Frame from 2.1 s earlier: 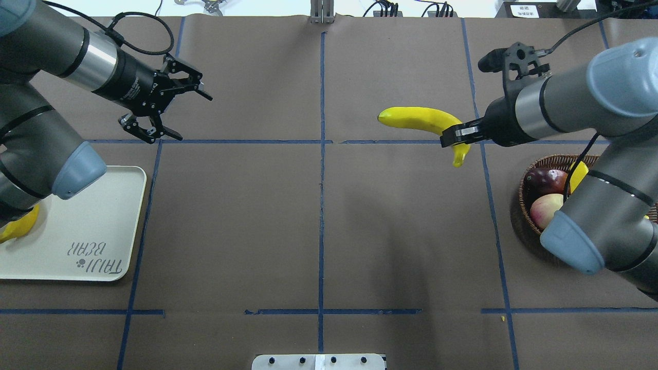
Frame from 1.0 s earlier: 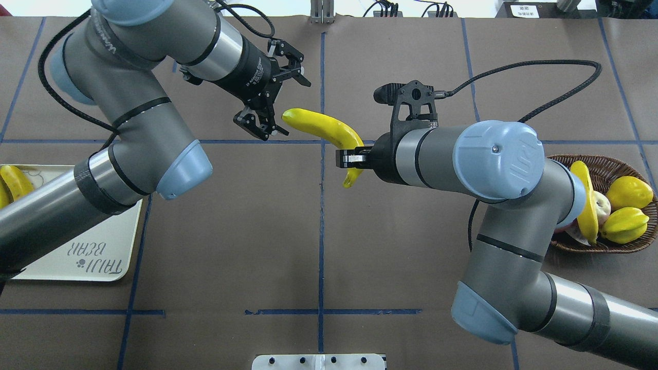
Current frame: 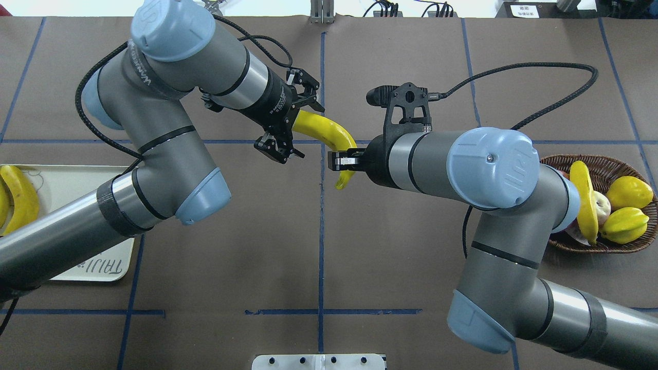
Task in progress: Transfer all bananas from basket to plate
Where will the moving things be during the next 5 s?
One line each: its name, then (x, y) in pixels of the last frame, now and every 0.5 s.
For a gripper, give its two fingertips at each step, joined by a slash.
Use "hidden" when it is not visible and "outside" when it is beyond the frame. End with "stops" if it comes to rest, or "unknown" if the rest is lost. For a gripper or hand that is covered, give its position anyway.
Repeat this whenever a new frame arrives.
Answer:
yellow banana: (327, 135) (326, 136) (326, 141) (324, 143) (301, 148) (240, 161) (178, 174) (122, 187) (71, 200) (55, 205) (49, 203)
robot's left gripper: (302, 155)/(320, 114) (303, 154)/(320, 116) (307, 149)/(318, 124) (309, 146)/(317, 129) (305, 148)/(312, 131) (269, 160)/(277, 144) (186, 164)/(197, 151) (101, 166)/(114, 155) (66, 183)/(79, 175) (51, 191)/(64, 183) (35, 186)/(49, 177)
robot's right gripper: (332, 158)/(352, 156) (330, 159)/(350, 158) (327, 164)/(347, 162) (321, 165)/(353, 162) (324, 167)/(369, 163) (377, 158)/(419, 153) (477, 152)/(515, 141) (558, 151)/(592, 134) stops

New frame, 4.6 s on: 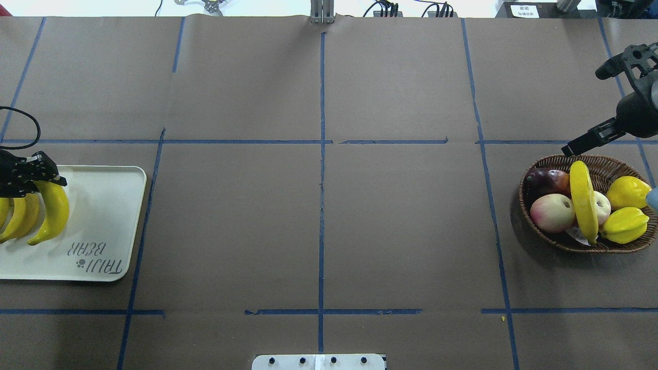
robot's left gripper: (46, 191)/(59, 183) (25, 184)/(46, 169) (7, 162)/(34, 137) (72, 180)/(103, 165) (81, 195)/(114, 187) (74, 199)/(112, 194) (69, 194)/(108, 193) stops
robot's right gripper: (563, 152)/(596, 135) (562, 150)/(595, 134) (568, 154)/(602, 138) (583, 159)/(620, 146) (591, 163)/(635, 153) (579, 173)/(623, 163) (567, 199)/(612, 187) (569, 223)/(613, 209) (571, 236)/(615, 219) (578, 239)/(623, 221) (572, 235)/(616, 216)

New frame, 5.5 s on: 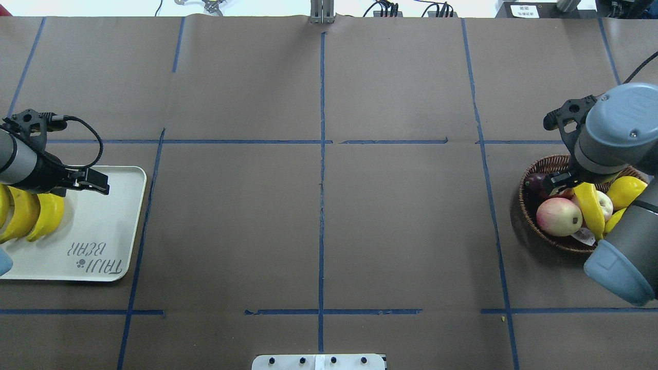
yellow banana: (588, 200) (587, 198) (588, 198) (593, 196) (598, 192) (595, 183) (569, 169) (500, 174) (432, 180) (364, 185) (338, 199)
robot's left gripper: (66, 193)/(106, 191) (66, 193)/(106, 191) (66, 193)/(106, 191) (65, 192)/(106, 190) (65, 192)/(105, 191) (68, 191)/(108, 190) (106, 176)/(144, 173) (178, 173)/(216, 163) (229, 170)/(264, 145) (271, 161)/(300, 125) (295, 172)/(324, 136)
robot's right gripper: (558, 190)/(601, 174) (560, 187)/(601, 172) (571, 193)/(610, 179) (578, 197)/(608, 185) (582, 193)/(600, 185) (588, 178)/(607, 170) (553, 162)/(571, 154) (503, 149)/(519, 141) (429, 159)/(445, 154) (352, 180)/(368, 177) (326, 196)/(343, 193)

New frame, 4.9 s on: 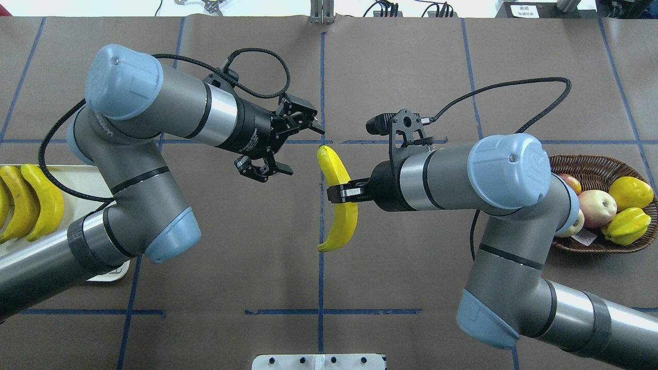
yellow banana: (340, 198) (330, 202) (328, 203) (328, 203) (328, 204) (326, 204) (281, 200) (203, 195) (133, 197) (67, 200) (68, 199)
robot's left gripper: (292, 169)/(321, 132) (299, 182)/(329, 146) (306, 189)/(335, 155) (317, 184)/(334, 163) (322, 179)/(333, 167) (320, 180)/(330, 168) (280, 177)/(289, 166) (182, 174)/(191, 165) (93, 179)/(103, 171) (62, 179)/(73, 171) outside/(32, 147)
robot's right gripper: (329, 194)/(346, 191) (319, 198)/(335, 195) (315, 198)/(332, 195) (315, 199)/(332, 195) (315, 200)/(333, 196) (313, 200)/(352, 192) (349, 179)/(388, 176) (404, 171)/(443, 164) (480, 154)/(519, 139) (541, 147)/(578, 127) (586, 141)/(621, 118)

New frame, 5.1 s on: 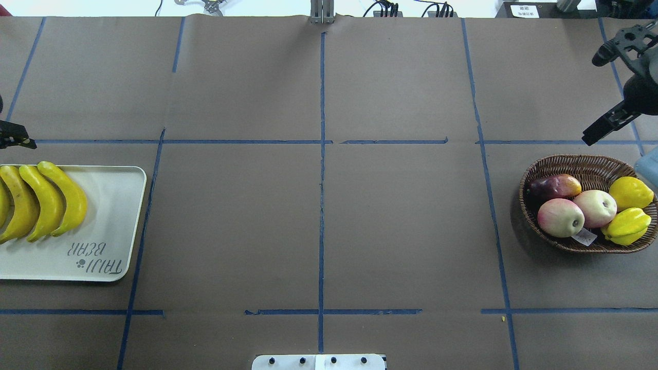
robot's left gripper: outside/(26, 146) outside outside outside outside stops
robot's right gripper: (593, 140)/(628, 117) outside outside outside outside outside outside outside stops

